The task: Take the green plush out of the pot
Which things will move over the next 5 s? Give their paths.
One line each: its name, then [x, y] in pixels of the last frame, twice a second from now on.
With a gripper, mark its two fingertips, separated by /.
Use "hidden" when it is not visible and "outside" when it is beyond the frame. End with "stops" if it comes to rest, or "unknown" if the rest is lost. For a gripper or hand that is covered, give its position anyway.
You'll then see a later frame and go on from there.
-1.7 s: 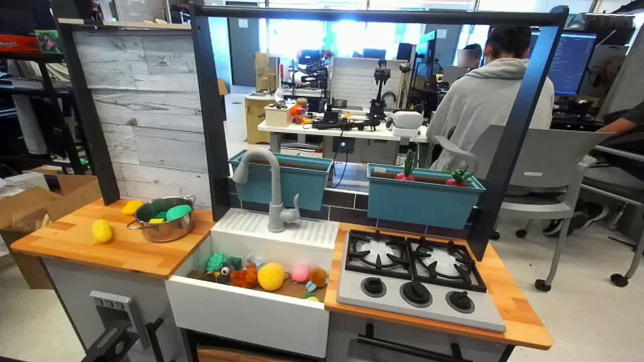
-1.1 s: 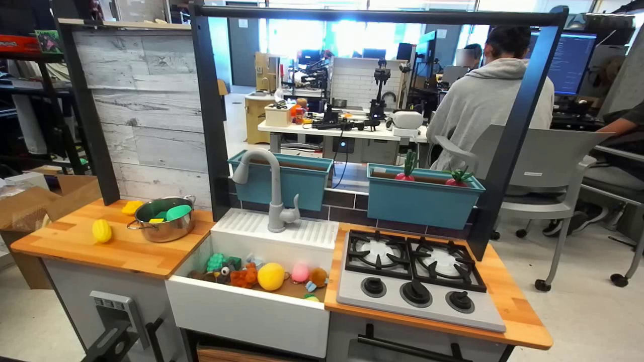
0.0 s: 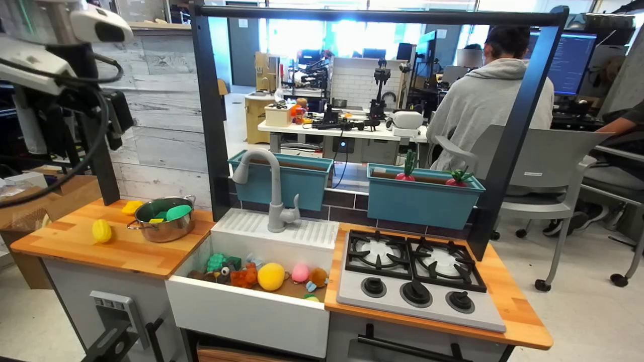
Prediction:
gripper: [113, 146]/[61, 133] [167, 187]/[132, 181] [177, 202]/[149, 196] [184, 207]/[158, 201] [190, 201]/[166, 196] [190, 199]/[165, 194] [182, 199]/[154, 196] [175, 209]/[144, 206] [176, 220]/[145, 216] [174, 217]/[143, 213] [174, 212]/[143, 208]

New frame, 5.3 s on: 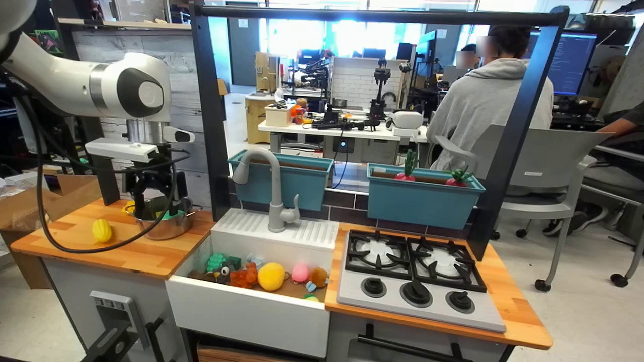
green plush: [169, 216] [164, 214] [160, 210] [164, 204] [162, 194] [159, 191] [160, 179] [163, 178] [165, 183] [168, 188] [187, 210]
steel pot: [163, 217] [162, 215] [163, 212] [165, 211] [156, 205] [151, 204] [142, 203] [133, 207] [125, 212] [117, 217] [117, 217]
gripper: [174, 215]/[143, 211] [176, 220]/[151, 216] [167, 218]/[157, 217] [169, 212]/[164, 211] [168, 199]/[163, 198] [164, 199]/[159, 199] [167, 189]/[162, 189] [167, 175]/[161, 175] [165, 183]/[160, 183] [172, 195]/[167, 195] [178, 206]/[160, 205]

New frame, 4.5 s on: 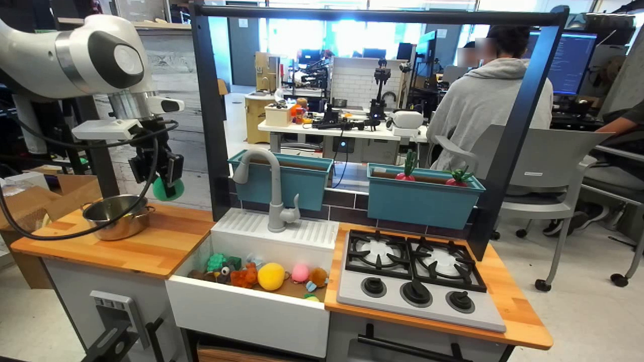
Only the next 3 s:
green plush: [168, 188] [189, 212] [210, 236] [223, 251] stops
gripper: [172, 196]/[167, 196] [179, 206]/[159, 206] [181, 205]/[155, 206] stops

